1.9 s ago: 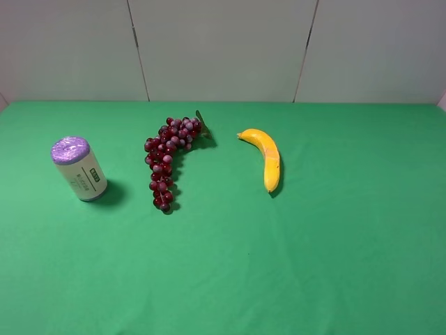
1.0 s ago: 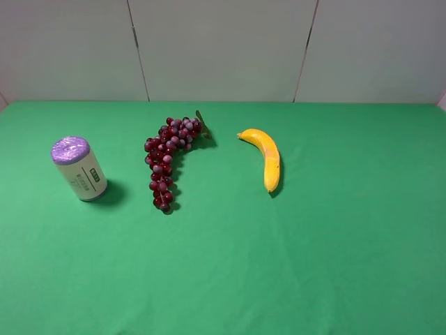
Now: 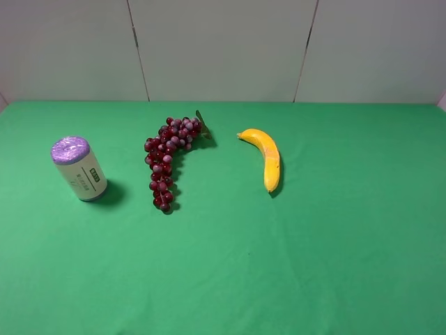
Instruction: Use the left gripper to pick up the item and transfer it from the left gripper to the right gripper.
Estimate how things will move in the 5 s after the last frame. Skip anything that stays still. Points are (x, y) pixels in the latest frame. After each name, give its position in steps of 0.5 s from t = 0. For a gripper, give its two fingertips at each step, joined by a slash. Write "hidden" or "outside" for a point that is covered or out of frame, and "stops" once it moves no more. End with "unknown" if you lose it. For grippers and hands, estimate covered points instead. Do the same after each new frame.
left gripper: outside outside outside (23, 159)/(0, 151) (55, 153)/(0, 143) (80, 160)/(19, 152) (96, 168)/(39, 162) (96, 169)/(45, 162) (96, 170)/(50, 162) (96, 171)/(55, 163) (96, 171)/(55, 163)

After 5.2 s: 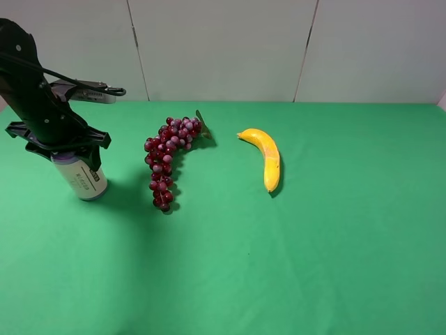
purple garbage bag roll with white label: (79, 169) (64, 162) (48, 155) (55, 140) (123, 119) (184, 124) (218, 106) (242, 91) (252, 91) (259, 97) (271, 98)
left gripper: (96, 171)/(55, 163) (82, 163)/(37, 153) (68, 154)/(20, 144) (76, 138)/(22, 126) (142, 113)/(89, 106) (200, 115)/(153, 118) (234, 94)/(189, 107) (256, 75)/(210, 96) (266, 71)/(218, 96) (273, 73)/(223, 100) (285, 71)/(233, 100)
right gripper: outside outside outside outside outside outside (392, 103)/(439, 91) (364, 113)/(412, 96) (336, 117)/(382, 95) (315, 117)/(356, 91) (305, 111)/(344, 83)

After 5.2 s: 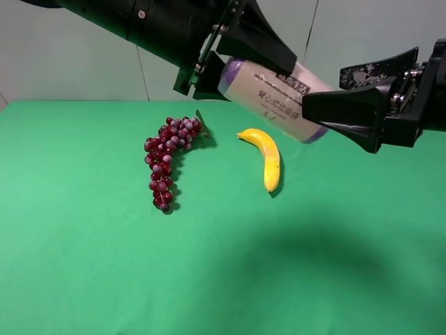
purple garbage bag roll with white label: (278, 97) (304, 80) (324, 87) (323, 88) (322, 86) (321, 83) (321, 82) (325, 85) (328, 89) (331, 92) (333, 94)
left gripper: (293, 70)/(238, 100) (316, 47)/(259, 87) (339, 52)/(273, 92) (336, 49)/(272, 89) (342, 39)/(275, 90) (348, 29)/(279, 91) (352, 22)/(279, 91) (310, 36)/(251, 92) (258, 33)/(211, 82) outside outside
right gripper: (303, 107)/(340, 79) (299, 111)/(338, 79) (298, 108)/(337, 77) (302, 103)/(335, 79) (302, 104)/(335, 80) (303, 104)/(335, 81) (304, 104)/(335, 81) (305, 106)/(336, 82) (308, 108)/(339, 86) (310, 109)/(341, 88) (313, 110)/(343, 91)

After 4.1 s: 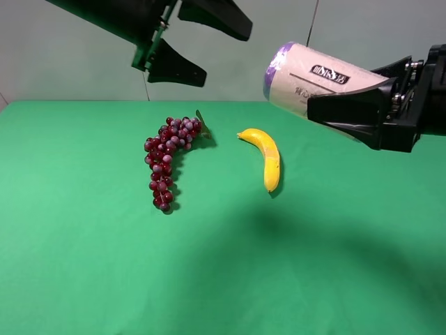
purple garbage bag roll with white label: (329, 90) (331, 92) (334, 95) (336, 100) (336, 110) (338, 114) (338, 119) (339, 121) (342, 125) (351, 130) (353, 133)
right gripper: (308, 109)/(340, 87) (311, 110)/(342, 89) (313, 110)/(343, 91) (316, 114)/(344, 96) (318, 124)/(345, 106) (320, 128)/(347, 109) (321, 132)/(347, 114) (321, 134)/(348, 115) (325, 137)/(351, 119) (333, 143)/(358, 126) (334, 143)/(358, 127)

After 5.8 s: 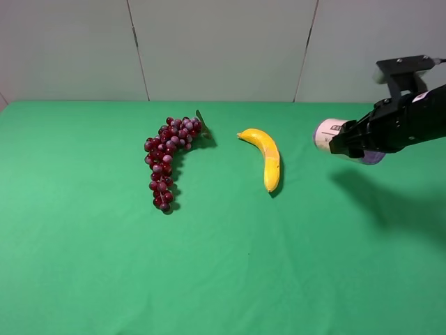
purple garbage bag roll with white label: (349, 142) (353, 154) (352, 167) (352, 171) stops
right gripper: (330, 147)/(353, 137) (334, 157)/(358, 149) (332, 170)/(357, 162) (329, 175)/(358, 166) (326, 180)/(362, 164) (326, 175)/(364, 158) (347, 164)/(386, 144) (371, 153)/(411, 128) (395, 141)/(436, 113) outside outside

